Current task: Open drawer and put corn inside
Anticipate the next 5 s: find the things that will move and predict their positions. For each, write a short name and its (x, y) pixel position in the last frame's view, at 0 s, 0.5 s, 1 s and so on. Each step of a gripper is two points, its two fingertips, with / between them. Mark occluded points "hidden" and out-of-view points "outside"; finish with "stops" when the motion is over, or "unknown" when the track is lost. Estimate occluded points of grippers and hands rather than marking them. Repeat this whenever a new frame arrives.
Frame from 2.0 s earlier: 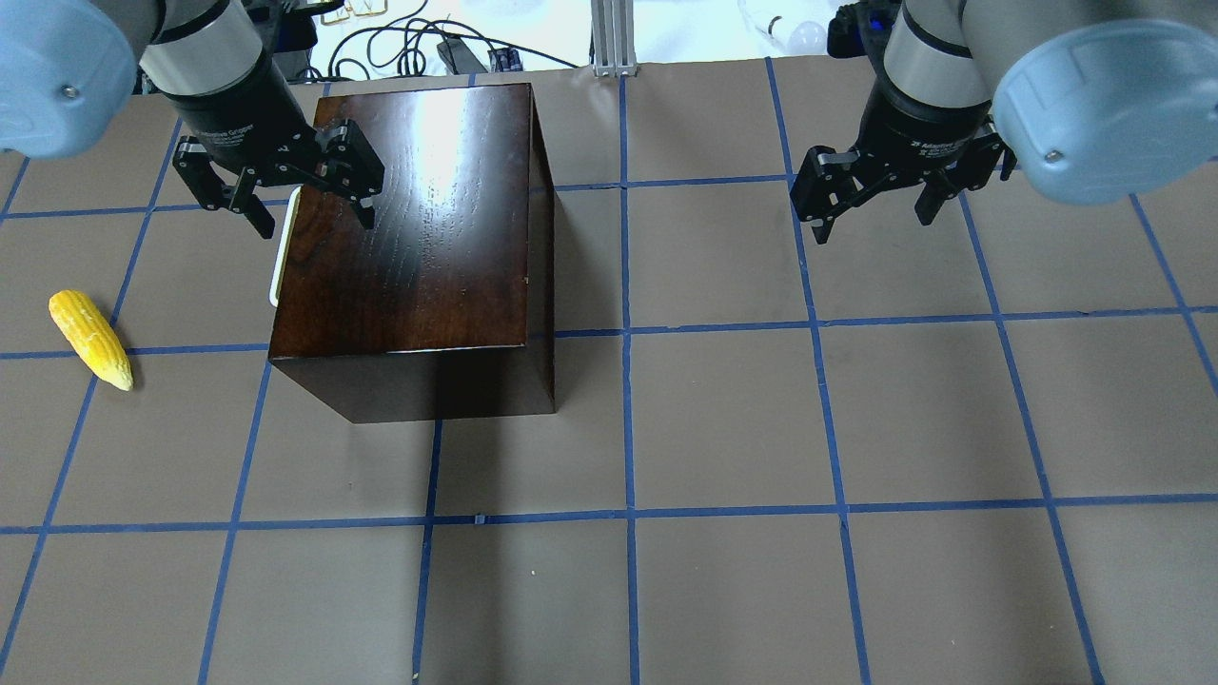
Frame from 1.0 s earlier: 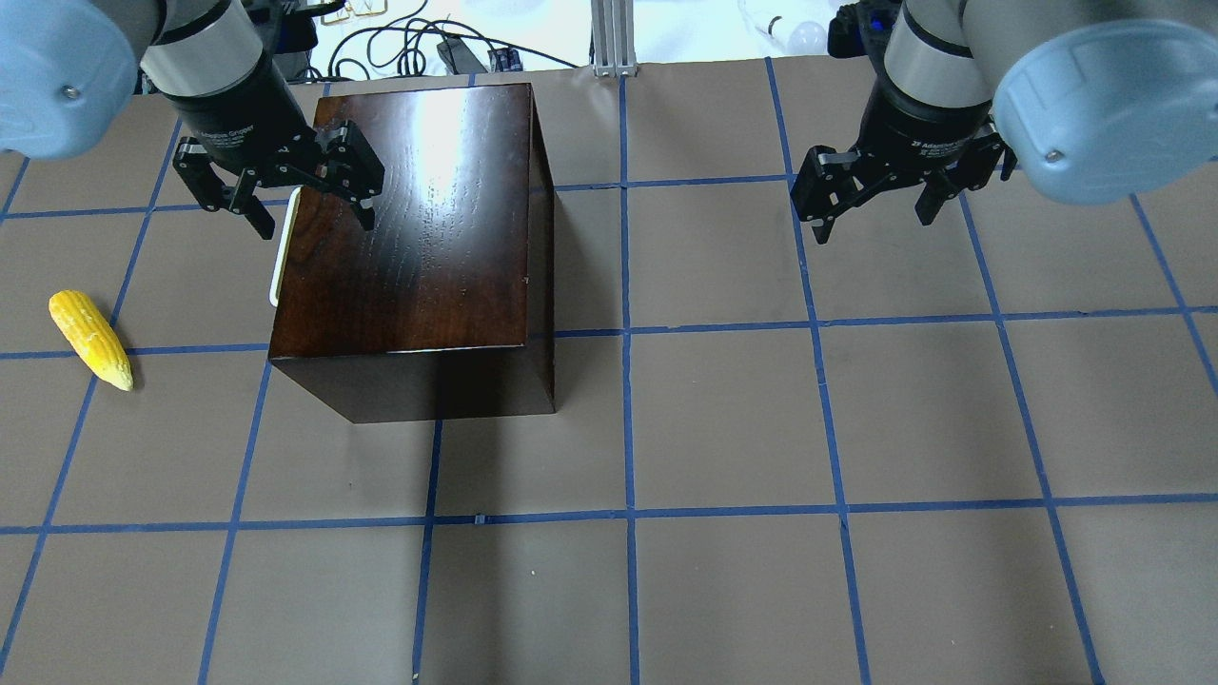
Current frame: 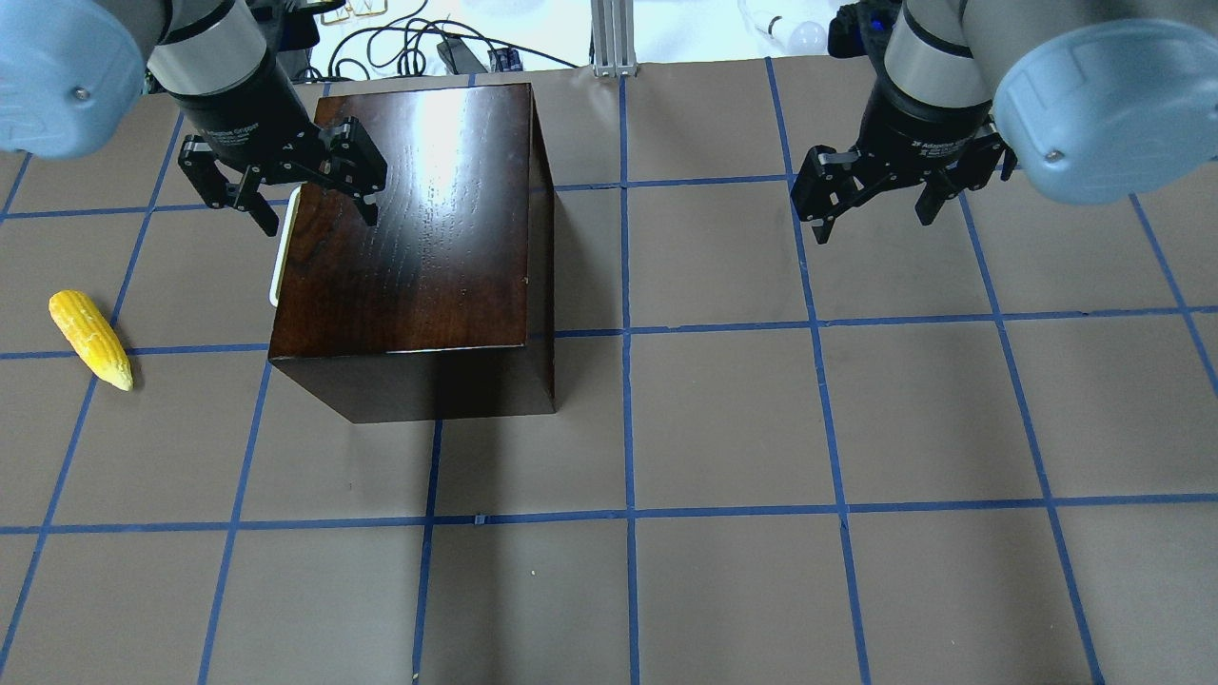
robot's left gripper: (282, 230)/(372, 220) (279, 229)/(370, 220) (278, 229)/(369, 219) (253, 220)/(344, 209) (182, 218)/(271, 201) (149, 205)/(231, 194) (144, 218)/(212, 212) (175, 236)/(235, 230) (211, 242)/(265, 233) (231, 239)/(282, 228) (245, 238)/(294, 225)

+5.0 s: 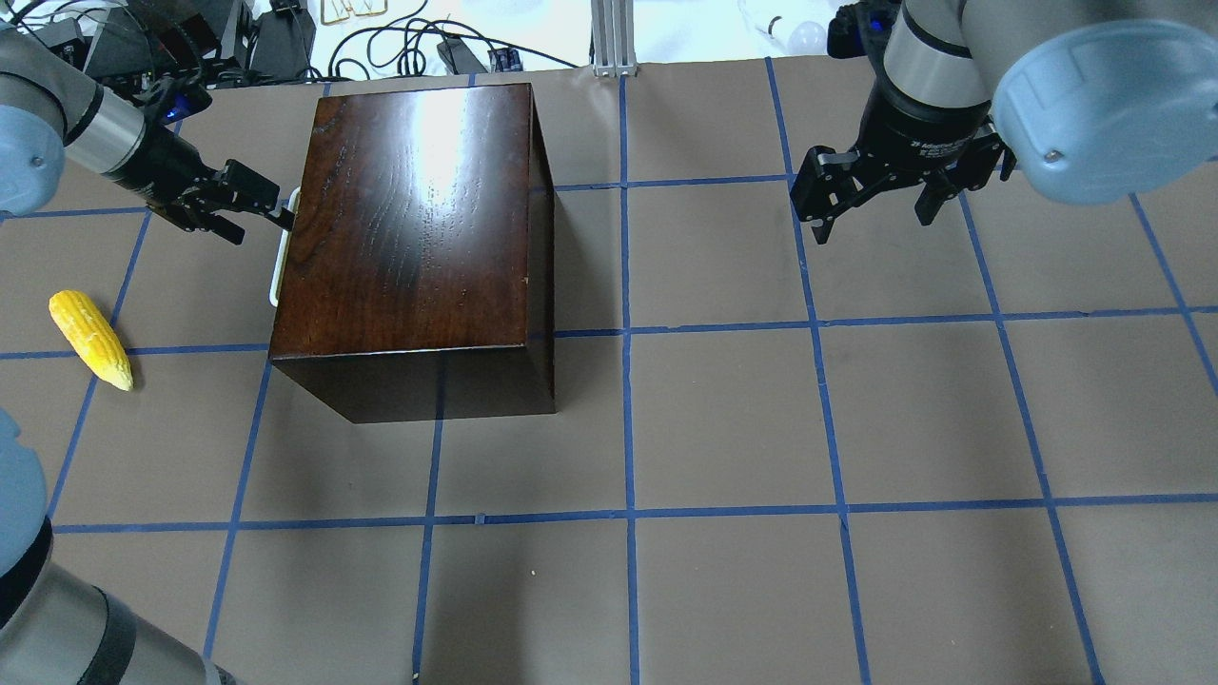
wooden drawer with white handle: (405, 251) (405, 251) (405, 251) (404, 251) (400, 251) (397, 251) (389, 251) (383, 251) (372, 252) (360, 253) (347, 253)
robot's left gripper: (246, 238)/(294, 225) (254, 244)/(301, 231) (257, 247)/(304, 234) (260, 252)/(306, 239) (255, 247)/(302, 235) (252, 244)/(298, 235) (243, 240)/(290, 233) (234, 231)/(281, 226) (225, 232)/(272, 228) (211, 234)/(258, 233) (199, 238)/(245, 239)

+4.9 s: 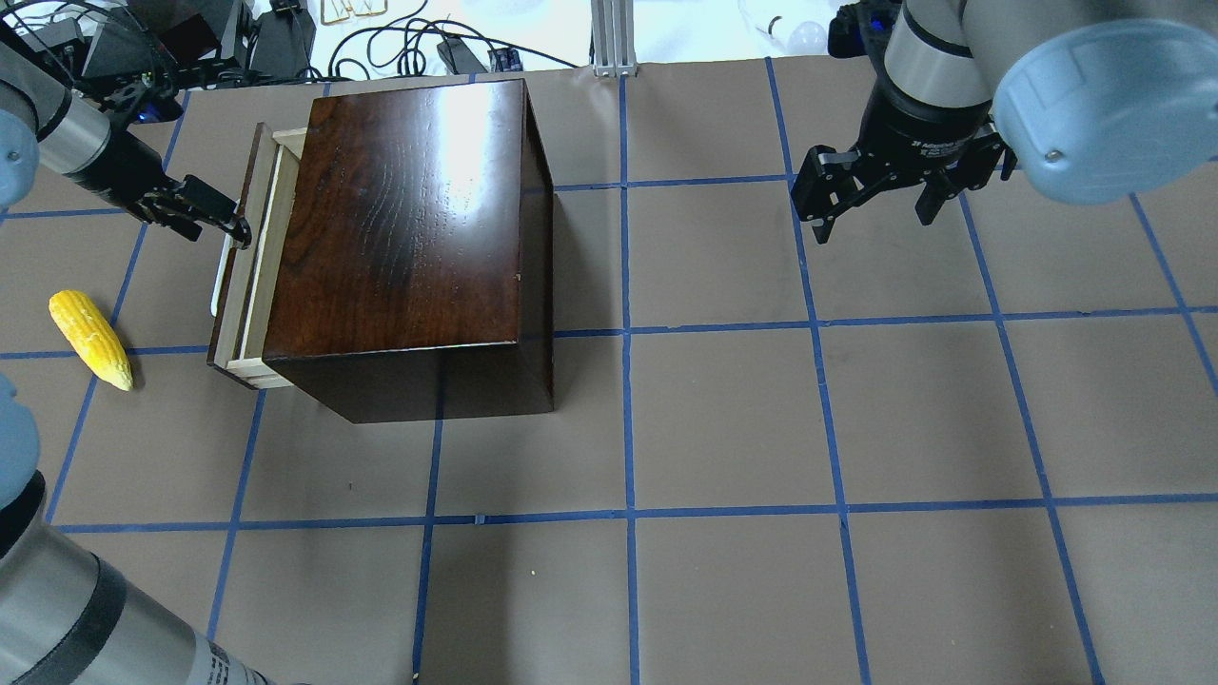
wooden drawer with white handle: (350, 253) (338, 253) (327, 253) (315, 253) (307, 254) (299, 255) stops
robot's left gripper: (204, 236)/(250, 236) (188, 235)/(233, 237) (180, 230)/(225, 233) (171, 223)/(216, 230) (159, 226)/(204, 234) (146, 227)/(192, 235) (125, 219)/(176, 221) (64, 228)/(124, 218) (46, 259)/(109, 234) (40, 297)/(105, 272) (32, 321)/(99, 295)

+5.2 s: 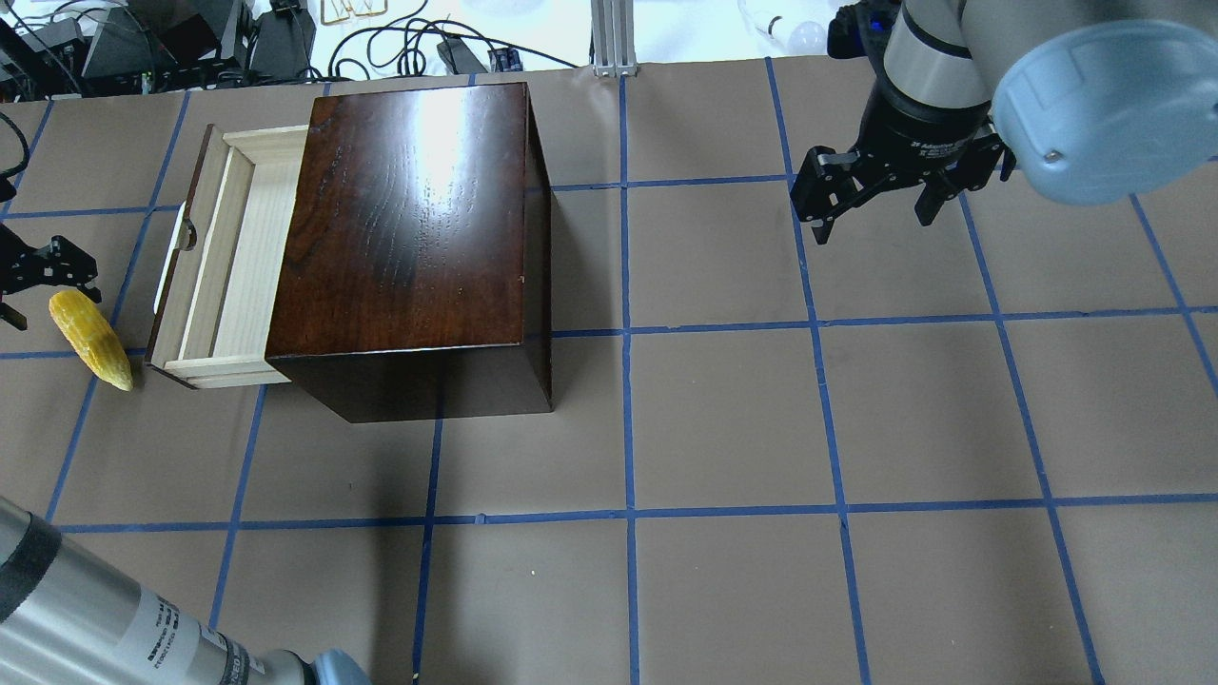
yellow corn cob: (89, 339) (89, 339) (87, 336) (82, 330) (74, 318) (52, 257) (48, 206) (111, 189) (181, 187) (210, 213) (238, 239)
robot's left gripper: (26, 327)/(95, 302) (39, 339)/(106, 311) (50, 344)/(114, 316) (73, 342)/(110, 326) (67, 317)/(86, 309) (44, 252)/(64, 246) (44, 194)/(65, 189) (107, 154)/(129, 152) (195, 165)/(215, 165) (232, 196)/(251, 197) (242, 218)/(260, 218)

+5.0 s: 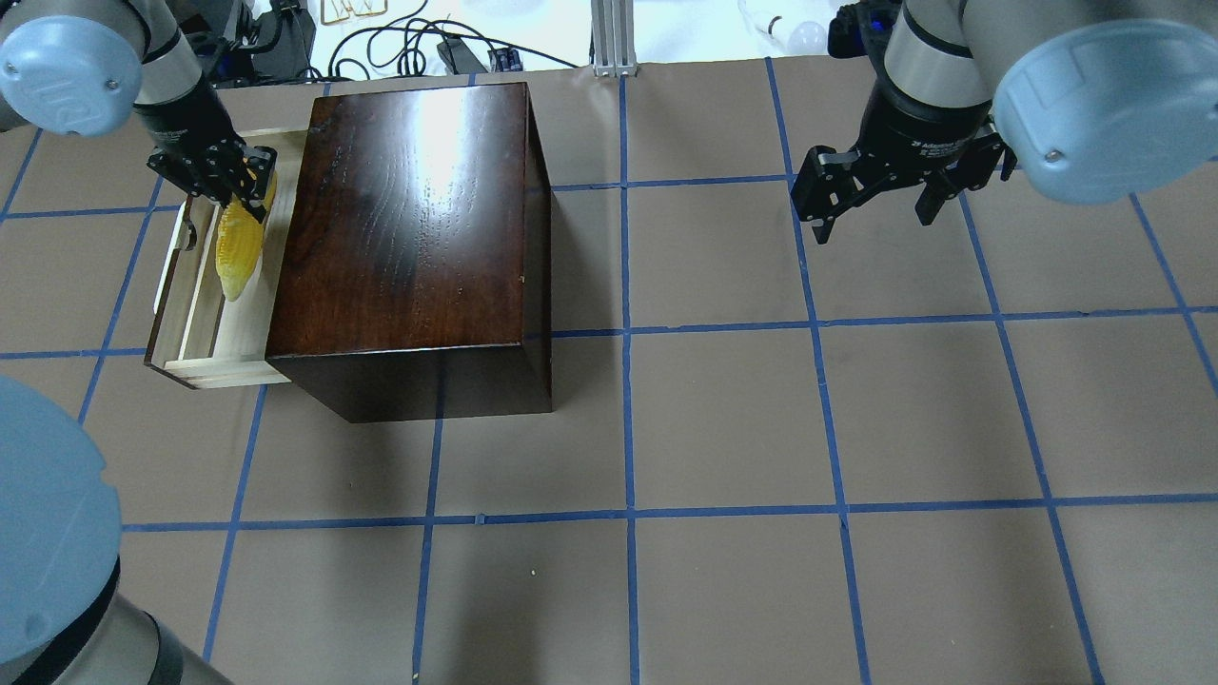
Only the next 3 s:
robot's left gripper: (242, 218)/(260, 219) (232, 219)/(276, 220) (207, 202)/(280, 205) (169, 167)/(251, 169) (216, 166)/(297, 164) (312, 169)/(393, 165) (341, 193)/(423, 189)

